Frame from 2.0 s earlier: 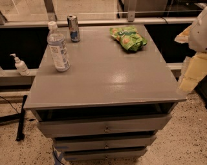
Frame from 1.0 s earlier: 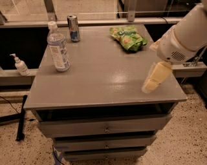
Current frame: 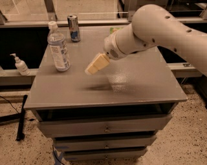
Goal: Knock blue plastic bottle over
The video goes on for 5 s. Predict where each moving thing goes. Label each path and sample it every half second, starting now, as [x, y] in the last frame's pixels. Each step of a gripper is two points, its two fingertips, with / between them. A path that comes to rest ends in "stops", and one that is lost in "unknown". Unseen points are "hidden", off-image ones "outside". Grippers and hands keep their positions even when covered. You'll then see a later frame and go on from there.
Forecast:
clear plastic bottle with blue label: [59, 48] [59, 48] [59, 48] [58, 49] [58, 49] [63, 48] [68, 39] [82, 32] [107, 41] [126, 75] [133, 99]
robot gripper with yellow fingers: [87, 72]/[104, 46] [71, 68]/[88, 45] [56, 64]/[72, 44] [51, 61]/[64, 44] [53, 55]/[58, 46] [59, 54]/[64, 45] [64, 47]/[68, 38] [81, 40]/[82, 29] [108, 49]/[106, 36] [133, 83]/[123, 68] [141, 106]/[128, 93]

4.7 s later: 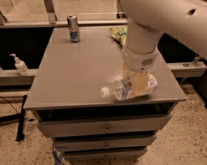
clear plastic bottle with blue label: [130, 88] [135, 104] [137, 110] [139, 107] [140, 95] [138, 83] [132, 80] [127, 81] [121, 81] [116, 78] [111, 72]
robot gripper with yellow fingers: [138, 95]/[127, 81] [142, 112]/[129, 99] [143, 119]/[130, 105] [144, 116]/[131, 103] [145, 103]/[133, 90] [143, 90]/[132, 77] [136, 88]/[128, 73] [129, 89]/[124, 74] [123, 89]/[119, 74] [117, 86]/[114, 71] [112, 81]/[109, 65]

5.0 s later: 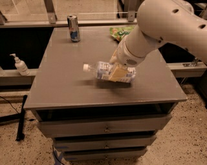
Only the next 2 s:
clear plastic bottle with blue label: [111, 72] [112, 69] [112, 68] stops
robot gripper with yellow fingers: [112, 81]/[109, 65] [110, 85]/[110, 54] [121, 84]/[123, 47] [138, 82]/[141, 42] [156, 79]/[159, 37]

